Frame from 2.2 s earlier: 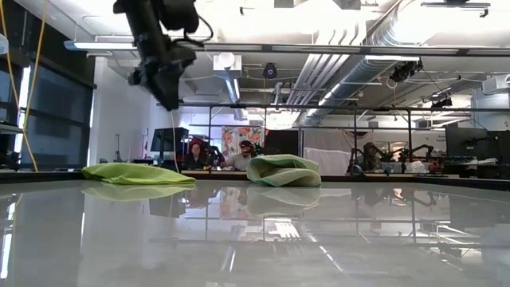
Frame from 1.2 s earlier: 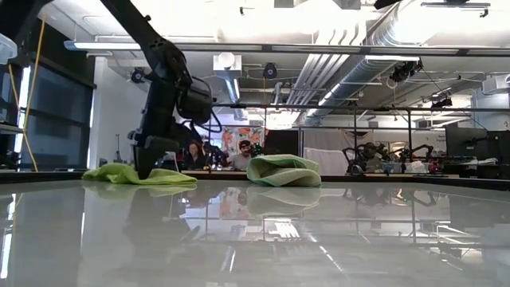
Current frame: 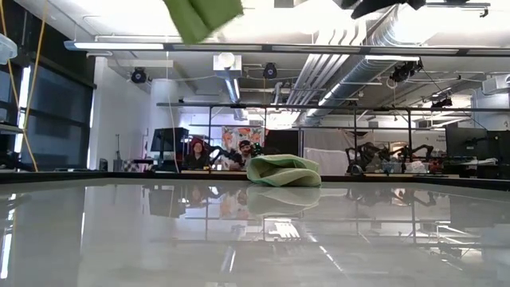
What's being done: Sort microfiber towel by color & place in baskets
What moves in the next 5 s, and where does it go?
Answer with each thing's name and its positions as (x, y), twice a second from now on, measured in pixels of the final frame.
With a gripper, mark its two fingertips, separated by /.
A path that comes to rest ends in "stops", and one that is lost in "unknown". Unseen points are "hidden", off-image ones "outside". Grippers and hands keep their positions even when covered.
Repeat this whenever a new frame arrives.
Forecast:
robot's left gripper: outside outside outside outside outside outside outside outside outside outside (215, 8)/(217, 6)
robot's right gripper: (344, 9)/(352, 18) (334, 5)/(343, 17) (296, 20)/(308, 35) (290, 11)/(301, 28) (290, 13)/(301, 29) (290, 14)/(301, 29) (290, 15)/(302, 30) (282, 18)/(295, 35) (285, 66)/(306, 79) (288, 133)/(299, 132) (293, 188)/(300, 187)

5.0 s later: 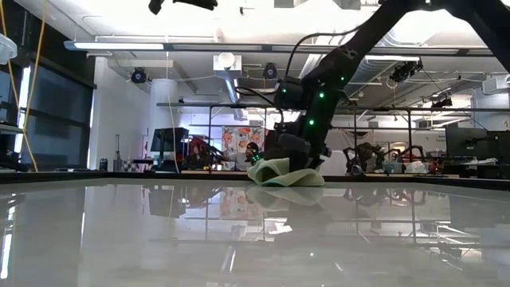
pale green towel: (284, 173) (284, 172) (281, 141) (277, 114) (278, 105) (249, 80) (212, 4) hidden hidden hidden hidden
robot's left gripper: (215, 7)/(217, 4) (219, 25)/(221, 23) (223, 20)/(224, 18) (245, 22)/(248, 18) (273, 46)/(268, 31) (270, 18)/(270, 16) outside outside outside outside outside
robot's right gripper: (293, 187)/(301, 186) (292, 187)/(293, 187) (282, 97)/(282, 97) (273, 7)/(273, 7) outside outside outside outside/(311, 8) outside outside/(328, 7) outside/(332, 9)

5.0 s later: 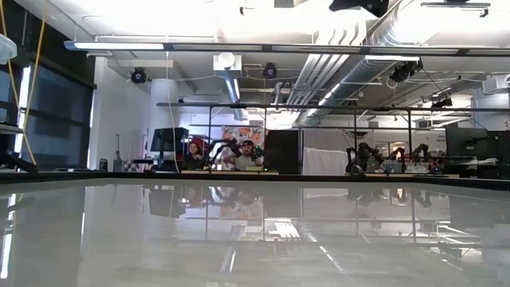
translucent plastic basket: (5, 49) (4, 48) (7, 61) stops
robot's left gripper: outside outside outside outside outside (127, 29)/(127, 29) (132, 39)/(132, 39) (133, 76)/(133, 76) stops
robot's right gripper: outside/(332, 9) outside/(330, 8) outside outside outside (425, 8)/(424, 8) (406, 43)/(406, 43) (397, 87)/(397, 87) (393, 89)/(393, 89) stops

